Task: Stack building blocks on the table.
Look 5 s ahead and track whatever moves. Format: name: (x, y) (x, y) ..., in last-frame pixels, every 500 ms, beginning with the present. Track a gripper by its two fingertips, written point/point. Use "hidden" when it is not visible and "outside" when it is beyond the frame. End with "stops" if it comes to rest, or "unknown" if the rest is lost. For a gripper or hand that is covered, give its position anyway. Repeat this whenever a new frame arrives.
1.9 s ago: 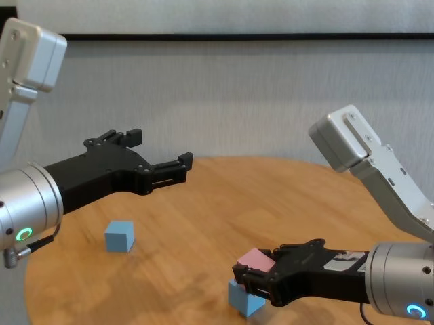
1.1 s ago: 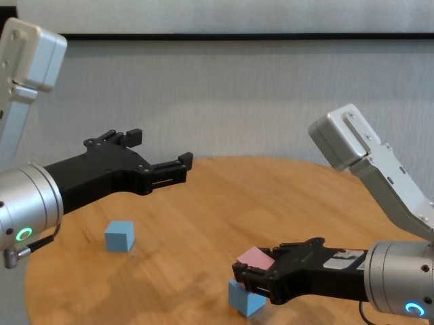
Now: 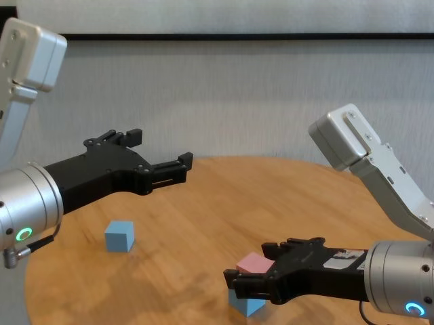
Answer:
robot's left gripper: (140, 127)/(187, 147) (140, 127)/(187, 147) (140, 127)/(187, 147) (140, 127)/(187, 147) (140, 127)/(187, 147) (140, 127)/(187, 147) (140, 127)/(187, 147) (140, 127)/(187, 147) (135, 128)/(182, 149) (126, 148)/(173, 167) (127, 182)/(173, 200)
robot's right gripper: (221, 278)/(255, 255) (218, 277)/(261, 248) (223, 253)/(268, 224) (242, 212)/(289, 185) (264, 167)/(315, 141) (266, 135)/(318, 109) (266, 121)/(317, 95) (266, 125)/(317, 99) stops

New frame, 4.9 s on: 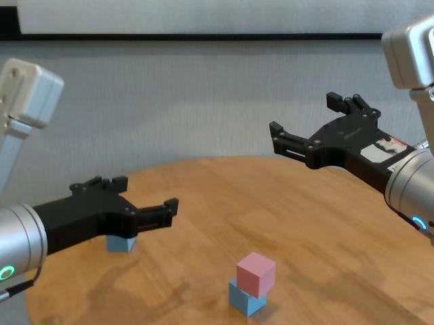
robot's left gripper: (127, 176)/(173, 194) (124, 195)/(170, 212) (111, 197)/(160, 209) (105, 199)/(154, 208) (100, 206)/(149, 214) (96, 211)/(144, 218) (98, 213)/(146, 221) (101, 216)/(148, 223) (99, 218)/(146, 224) (96, 220)/(143, 226) (96, 221)/(142, 226)

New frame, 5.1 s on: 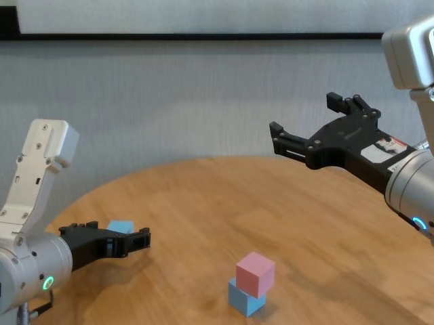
blue cube: (120, 236) (121, 236) (121, 236) (121, 236) (128, 236) (153, 216) (182, 194) (210, 189) (234, 205) (243, 222) (248, 229)
robot's left gripper: (97, 221)/(141, 226) (103, 221)/(135, 225) (109, 222)/(129, 224) (109, 222)/(129, 224) (120, 215)/(139, 218) (150, 191)/(168, 199) (180, 173)/(197, 184) (206, 169)/(224, 178) (227, 185)/(245, 194) (237, 202)/(256, 213) (241, 206)/(260, 217)

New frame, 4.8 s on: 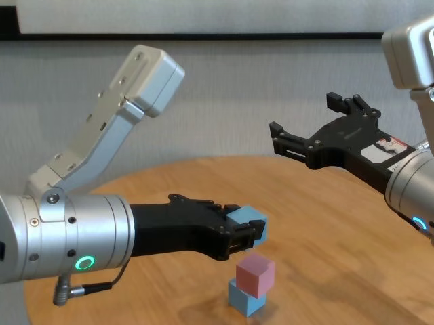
blue cube: (247, 227) (250, 231) (254, 240) (254, 245) (255, 249) (256, 251) (257, 250) (258, 248) (258, 254) stops
robot's left gripper: (240, 205)/(259, 216) (243, 210)/(263, 220) (246, 219)/(266, 230) (247, 225)/(267, 235) (247, 227)/(267, 238) (248, 227)/(268, 238) (250, 226)/(270, 237) (251, 228)/(271, 239) (251, 231)/(270, 242) (250, 230)/(272, 243) (244, 226)/(279, 246)

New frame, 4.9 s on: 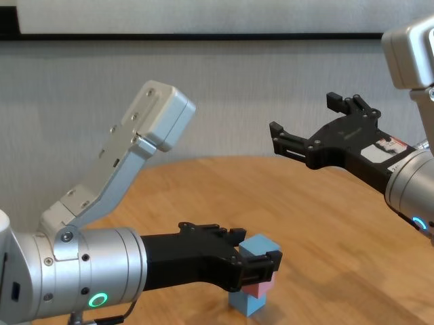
robot's left gripper: (245, 227)/(277, 246) (237, 215)/(283, 240) (221, 174)/(271, 192) (169, 128)/(222, 137) (146, 116)/(202, 126) (146, 108)/(202, 123) (137, 107)/(193, 121) (119, 109)/(175, 122) (120, 106)/(175, 119) (132, 109)/(186, 122) (141, 116)/(194, 129)
robot's right gripper: (266, 128)/(318, 102) (266, 128)/(318, 102) (266, 128)/(318, 102) (265, 127)/(317, 101) (265, 112)/(319, 91) (274, 104)/(331, 90) (277, 113)/(334, 101) (267, 119)/(323, 107) (259, 126)/(314, 114) (258, 126)/(314, 113) (258, 123)/(313, 109)

